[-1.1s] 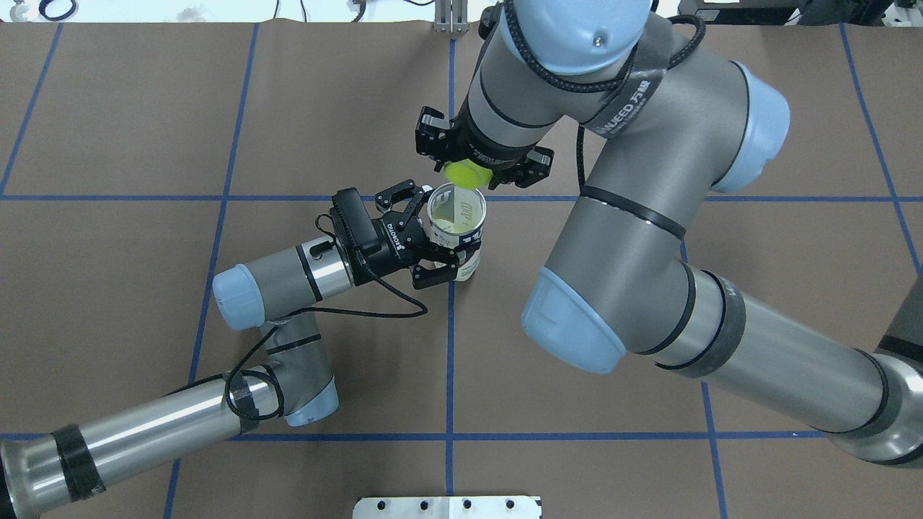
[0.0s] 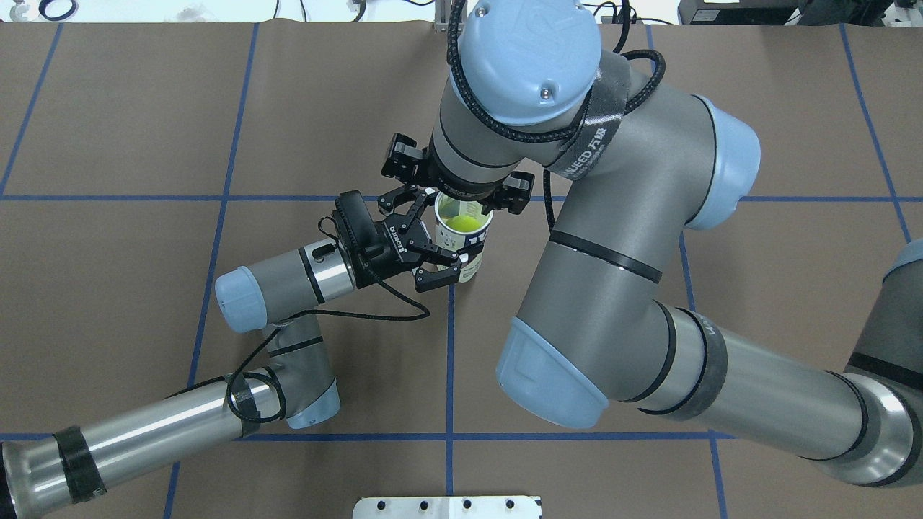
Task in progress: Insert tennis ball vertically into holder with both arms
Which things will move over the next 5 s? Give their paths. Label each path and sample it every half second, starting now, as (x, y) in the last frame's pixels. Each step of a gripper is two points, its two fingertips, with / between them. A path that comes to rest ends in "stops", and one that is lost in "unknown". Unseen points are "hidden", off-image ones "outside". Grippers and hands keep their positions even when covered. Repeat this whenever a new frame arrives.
robot's left gripper: (454, 194)/(481, 243) (454, 193)/(481, 243) (463, 183)/(491, 235) (464, 156)/(496, 210) (427, 125)/(461, 174) (360, 89)/(396, 135) (297, 68)/(335, 113) (200, 46)/(242, 87) (100, 22)/(145, 65) (31, 22)/(76, 62) outside/(23, 73)
robot's right gripper: (412, 184)/(482, 205) (417, 178)/(488, 197) (449, 154)/(520, 169) (494, 126)/(565, 139) (634, 87)/(702, 87) (785, 86)/(852, 77) outside outside outside stops

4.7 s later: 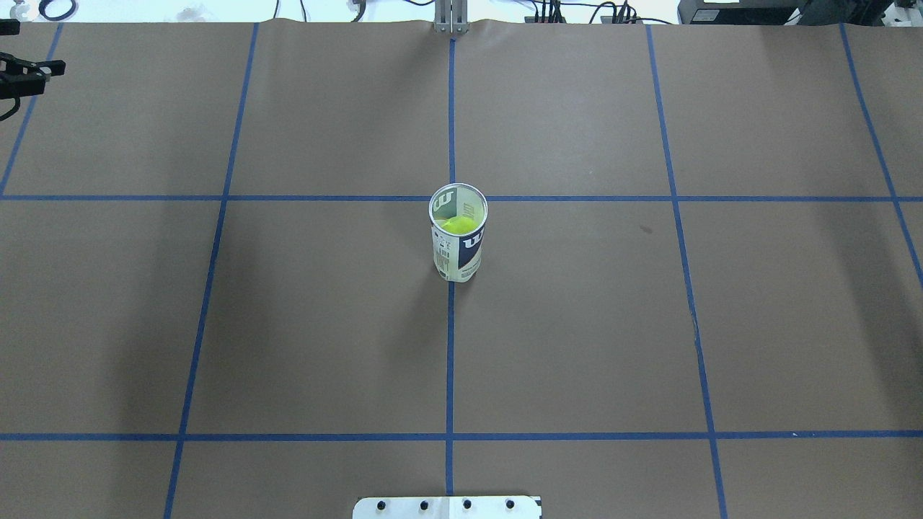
robot's left gripper: (15, 28)/(58, 67) outside outside outside outside outside outside outside outside outside outside

